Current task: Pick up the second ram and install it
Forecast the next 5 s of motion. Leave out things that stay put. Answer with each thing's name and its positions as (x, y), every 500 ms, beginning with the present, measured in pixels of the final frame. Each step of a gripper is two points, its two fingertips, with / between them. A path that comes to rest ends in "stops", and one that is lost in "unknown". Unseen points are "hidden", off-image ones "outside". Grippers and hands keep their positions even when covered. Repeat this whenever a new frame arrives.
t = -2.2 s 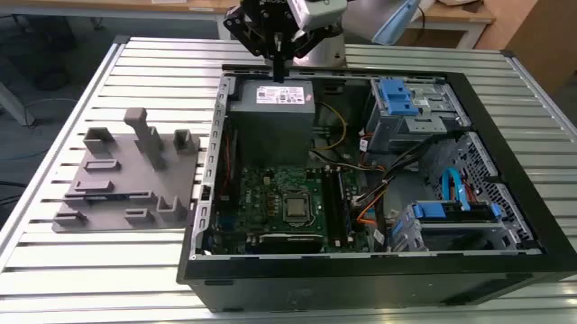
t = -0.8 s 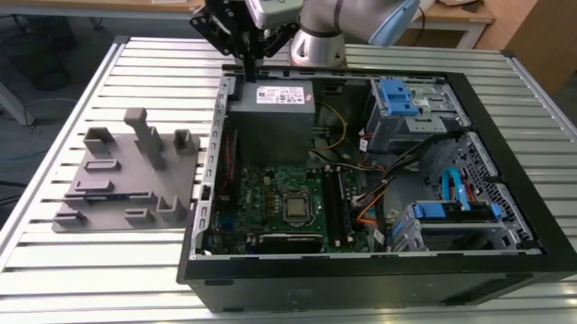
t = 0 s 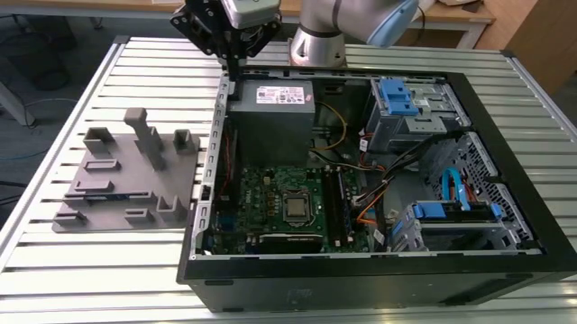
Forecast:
gripper: (239, 80)/(238, 80) (230, 80)/(229, 79) (222, 79)/(222, 79) (211, 80)/(210, 80) (201, 79)/(201, 79) (193, 80)/(193, 80) (187, 80)/(187, 80) (181, 80)/(180, 80) (174, 81)/(174, 81) (169, 81)/(169, 81) (164, 82)/(164, 82)

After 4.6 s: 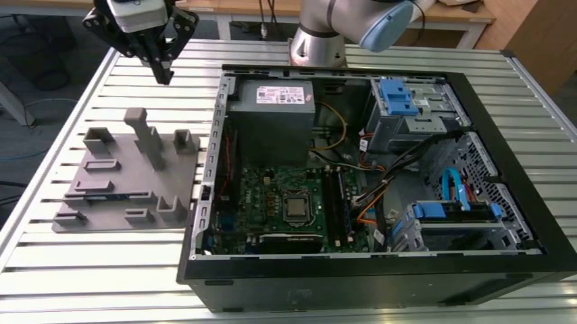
gripper: (168, 81)/(168, 81) (163, 83)/(163, 83) (159, 85)/(158, 85) (154, 89)/(154, 89) (145, 93)/(145, 93) (137, 96)/(137, 96) (130, 98)/(130, 98) (124, 99)/(124, 99) (120, 100)/(120, 100) (116, 101)/(116, 101) (112, 102)/(112, 102)

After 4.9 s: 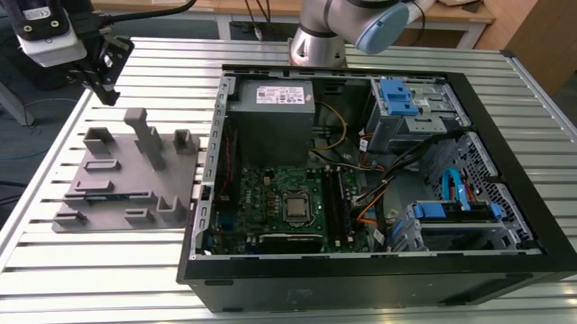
gripper: (113, 102)/(113, 102) (109, 103)/(109, 103) (106, 105)/(106, 105) (105, 108)/(105, 108) (105, 111)/(105, 111) (107, 115)/(106, 115) (108, 118)/(108, 118) (109, 120)/(109, 120) (111, 123)/(110, 123) (112, 126)/(111, 126) (113, 128)/(112, 128)

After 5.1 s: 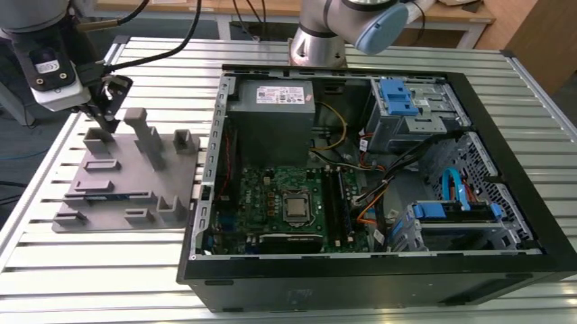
gripper: (113, 129)/(113, 129) (114, 131)/(114, 131) (115, 133)/(115, 133) (117, 136)/(116, 136) (118, 140)/(118, 140) (119, 144)/(118, 144) (114, 150)/(113, 150) (111, 160)/(110, 160) (110, 169)/(110, 169) (112, 173)/(112, 173) (114, 175)/(113, 175)

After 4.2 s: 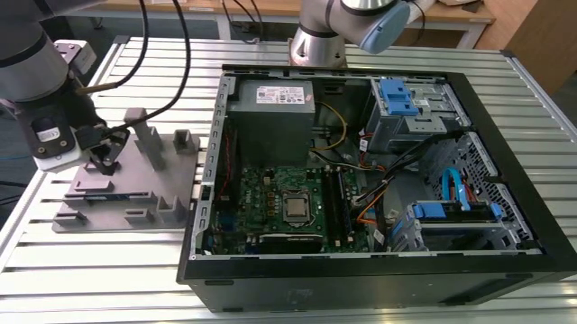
gripper: (111, 171)/(110, 171) (113, 174)/(112, 174) (114, 176)/(114, 176) (116, 177)/(115, 177) (116, 179)/(116, 179) (114, 180)/(114, 180) (112, 184)/(111, 184) stops

